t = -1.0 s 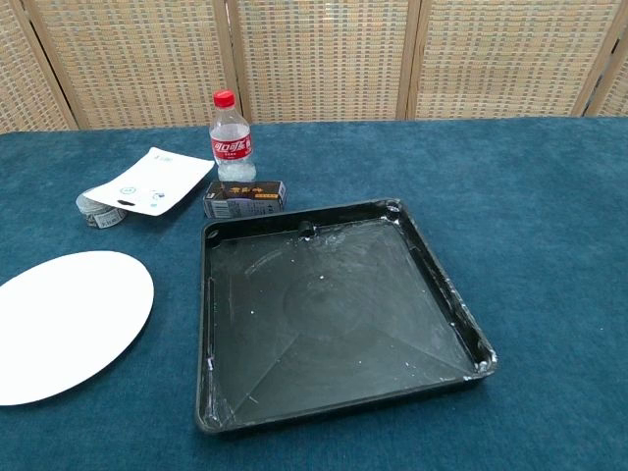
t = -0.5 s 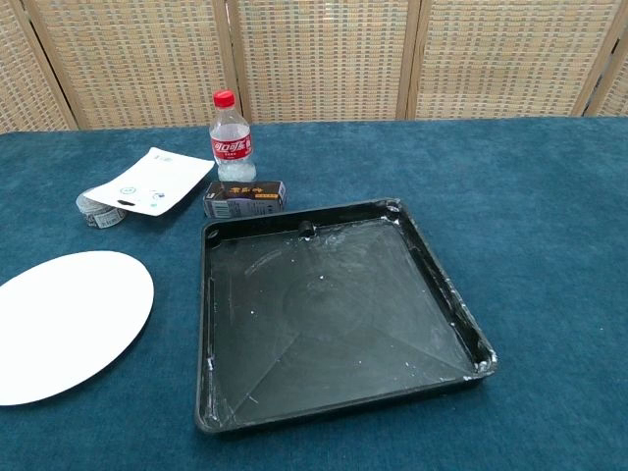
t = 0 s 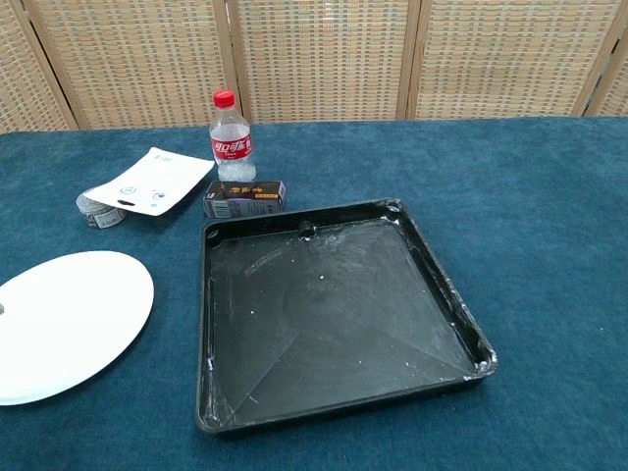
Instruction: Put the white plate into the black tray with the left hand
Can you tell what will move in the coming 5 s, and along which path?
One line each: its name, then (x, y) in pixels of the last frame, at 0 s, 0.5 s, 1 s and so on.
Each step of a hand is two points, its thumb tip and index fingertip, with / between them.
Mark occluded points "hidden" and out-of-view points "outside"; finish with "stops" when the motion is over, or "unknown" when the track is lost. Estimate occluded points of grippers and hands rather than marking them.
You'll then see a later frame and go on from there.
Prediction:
white round plate: (52, 328) (52, 328) (52, 328) (58, 307) (43, 198) (140, 142) (297, 207) (334, 263) (337, 288) (333, 299) (333, 299)
left five-fingered robot hand: (0, 383)/(1, 309) (0, 389)/(28, 338) (0, 383)/(39, 338) (17, 353)/(25, 341) outside (143, 145)/(146, 128) (244, 217)/(248, 202) (287, 282)/(306, 238) (285, 334)/(341, 207) (153, 280)/(224, 156) outside

